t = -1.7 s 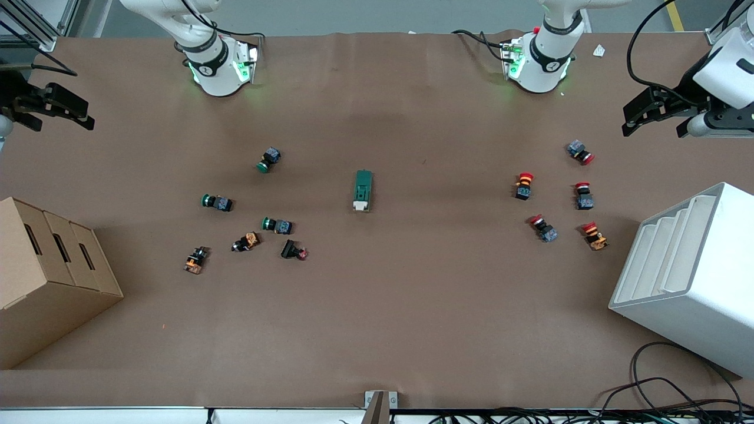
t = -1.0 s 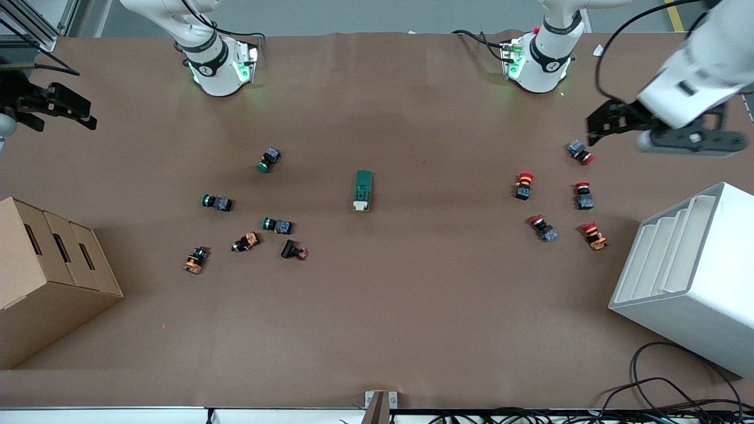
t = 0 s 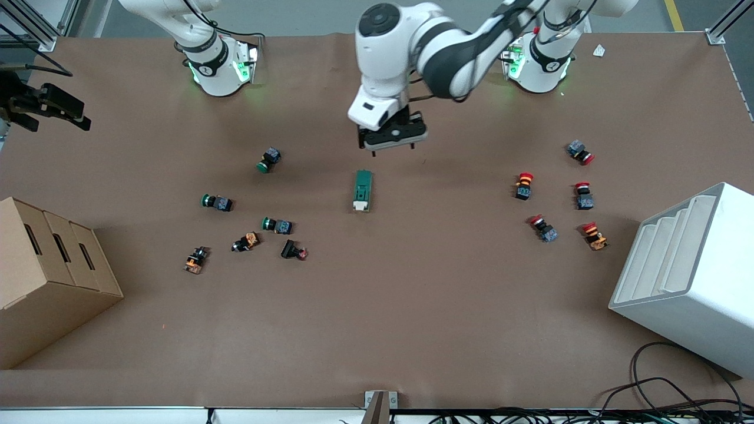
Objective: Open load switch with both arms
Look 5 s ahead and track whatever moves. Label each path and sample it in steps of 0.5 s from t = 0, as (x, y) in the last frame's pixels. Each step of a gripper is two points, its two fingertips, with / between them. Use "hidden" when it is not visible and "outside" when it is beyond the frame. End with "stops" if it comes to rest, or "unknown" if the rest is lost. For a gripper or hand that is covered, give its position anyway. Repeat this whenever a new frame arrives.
robot's left gripper: (374, 154)/(409, 146) (356, 166)/(386, 157) (348, 180)/(377, 175) (353, 191)/(381, 187) (350, 188)/(379, 186) stops
robot's right gripper: (40, 128)/(89, 126) (49, 139)/(97, 137) (78, 173)/(122, 173) (169, 188)/(206, 202) (257, 196)/(284, 219) (317, 197)/(335, 223) (343, 190)/(356, 218) (350, 175)/(364, 202) (345, 158)/(360, 185) (345, 151)/(360, 177) (346, 149)/(361, 175)

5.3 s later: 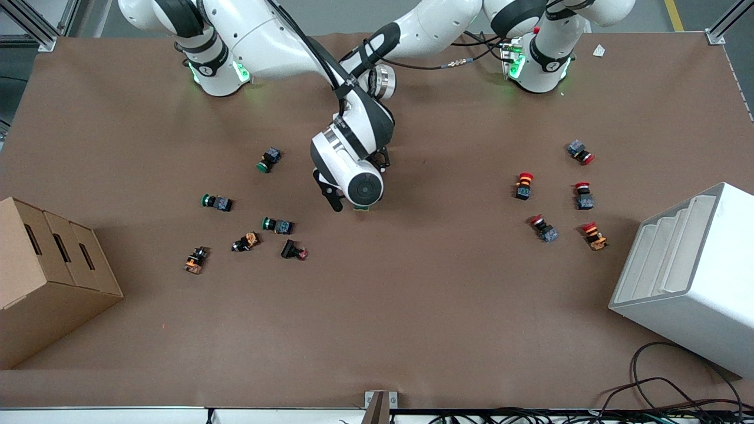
robot's left gripper: (350, 183)/(378, 182) (351, 184)/(379, 183) (353, 181)/(381, 175) (345, 177)/(377, 168) (380, 177)/(421, 171) (452, 184)/(499, 178) (531, 190)/(581, 192) (615, 162)/(665, 163) (619, 146)/(669, 150) (606, 141)/(656, 145) (618, 137)/(670, 140)
robot's right gripper: (344, 151)/(359, 177) (280, 188)/(307, 210) (178, 212)/(215, 220) (83, 211)/(124, 215) (59, 200)/(103, 202) (51, 197)/(96, 199) (46, 189)/(92, 190) (46, 166)/(93, 166) (39, 132)/(86, 132) stops

